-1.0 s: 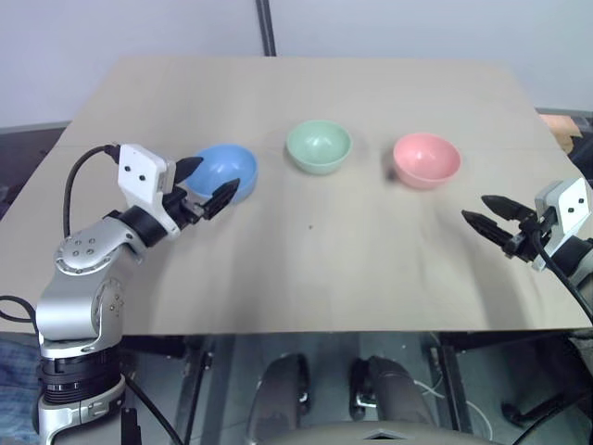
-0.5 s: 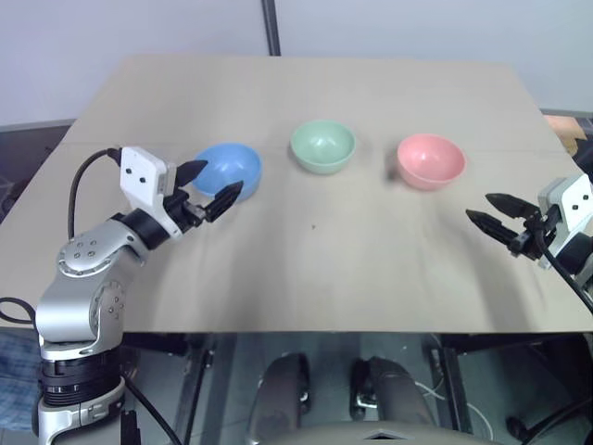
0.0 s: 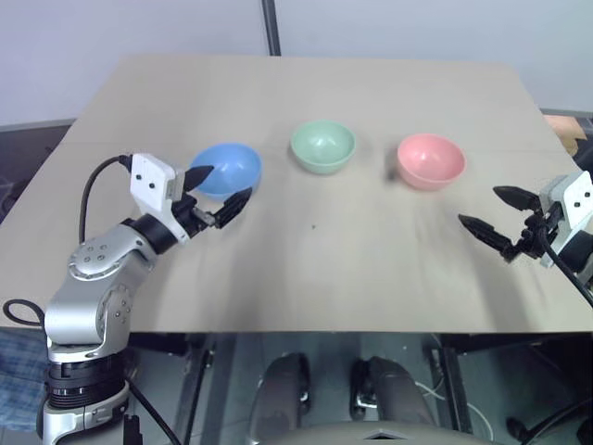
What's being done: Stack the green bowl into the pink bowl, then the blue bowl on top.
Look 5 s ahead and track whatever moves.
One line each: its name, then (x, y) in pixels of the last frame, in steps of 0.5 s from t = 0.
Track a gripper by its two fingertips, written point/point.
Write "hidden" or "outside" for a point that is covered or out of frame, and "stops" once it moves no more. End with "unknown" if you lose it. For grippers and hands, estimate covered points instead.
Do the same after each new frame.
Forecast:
pink bowl: (431, 161) (431, 161) (425, 160) (403, 162) (367, 167) (336, 209) (336, 216) stops
green bowl: (322, 146) (322, 146) (316, 146) (315, 146) (315, 146) (315, 146) (315, 146) (315, 146) (310, 147) (309, 124) (307, 116)
blue bowl: (226, 172) (226, 172) (218, 174) (217, 174) (217, 174) (217, 174) (217, 174) (217, 174) (212, 175) stops
left gripper: (214, 167)/(253, 187) (235, 170)/(271, 197) (251, 196)/(275, 232) (254, 206)/(275, 245) (254, 207)/(274, 247) (257, 211)/(276, 250) (257, 208)/(277, 248) (260, 208)/(279, 248) (258, 207)/(278, 247) (258, 205)/(278, 244) (258, 200)/(279, 239)
right gripper: (492, 188)/(458, 215) (450, 169)/(423, 200) (422, 172)/(403, 196) (390, 184)/(379, 198) (360, 194)/(349, 206) (331, 226)/(322, 242) (320, 192)/(313, 216) (318, 145)/(307, 162) (309, 159)/(301, 172) (306, 153)/(296, 165) (305, 144)/(296, 157)

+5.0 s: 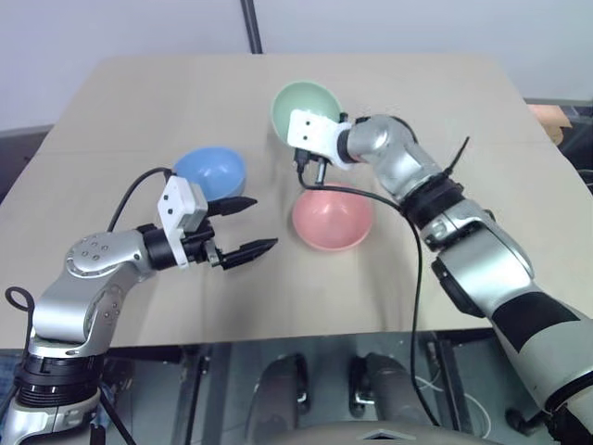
pink bowl: (332, 217) (334, 217) (337, 216) (338, 215) (338, 214) (340, 214) stops
green bowl: (307, 116) (328, 157) (342, 207) (340, 209) (339, 210) (341, 210) stops
blue bowl: (209, 176) (209, 176) (211, 176) (215, 175) (217, 174) (220, 173) (223, 172) (248, 155) (272, 137) (326, 143) (353, 204)
left gripper: (258, 200)/(279, 239) (261, 199)/(281, 238) (262, 198)/(281, 237) (259, 198)/(278, 237) (242, 191)/(265, 226) (210, 167)/(238, 201) (227, 184)/(247, 219) (252, 174)/(269, 200) (277, 163)/(290, 181) (325, 173)/(335, 188) (359, 193)/(351, 219)
right gripper: (305, 144)/(296, 157) (339, 184)/(330, 196) (371, 221)/(362, 239) (393, 195)/(384, 225) (430, 178)/(419, 213) (461, 188)/(446, 220) (462, 191)/(446, 222) (464, 191)/(447, 224) (466, 192)/(449, 225) (464, 195)/(448, 228) (462, 198)/(447, 233)

